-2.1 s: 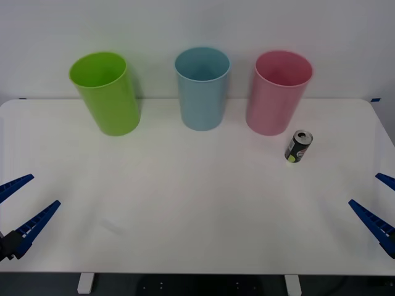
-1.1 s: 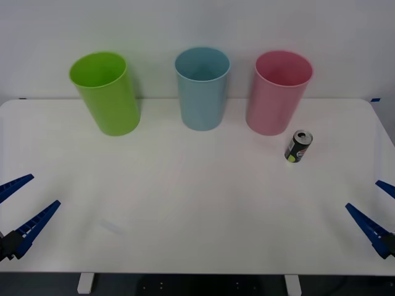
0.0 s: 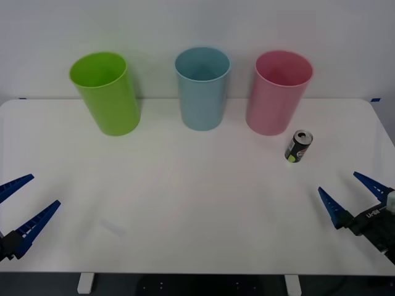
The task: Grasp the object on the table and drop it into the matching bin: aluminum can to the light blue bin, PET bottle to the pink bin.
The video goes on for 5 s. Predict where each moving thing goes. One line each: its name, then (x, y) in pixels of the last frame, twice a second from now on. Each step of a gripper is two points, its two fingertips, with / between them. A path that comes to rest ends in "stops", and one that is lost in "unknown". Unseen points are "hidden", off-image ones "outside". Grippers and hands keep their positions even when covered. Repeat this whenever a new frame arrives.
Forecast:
black aluminum can: (299, 146) (299, 146) (299, 146) (299, 146) (299, 146) (299, 146) (299, 146) (300, 144) (298, 141) (293, 131) (288, 112)
right gripper: (319, 188)/(355, 173) (307, 175)/(342, 162) (296, 161)/(329, 151) (286, 151)/(318, 142) (279, 144)/(309, 135) (281, 143)/(307, 135) (288, 142)/(303, 136) (289, 140)/(304, 134) (287, 136)/(303, 131) (282, 126)/(299, 121) (277, 108)/(294, 103)

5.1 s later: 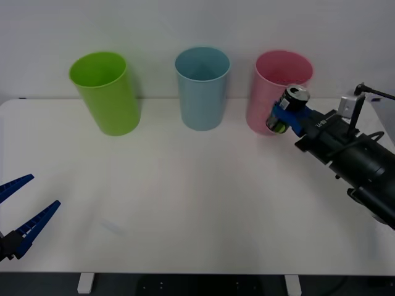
black aluminum can: (288, 109) (275, 75) (253, 49) (232, 34) (212, 29) (206, 29) hidden hidden hidden hidden hidden
right gripper: (276, 105)/(294, 101) (262, 70)/(281, 66) (240, 45)/(259, 41) (220, 29)/(237, 25) (199, 23)/(217, 20) (193, 23)/(212, 20) (187, 23)/(217, 17) (186, 23)/(223, 17) (200, 32)/(236, 24) (227, 57)/(261, 44) (258, 86)/(290, 68)

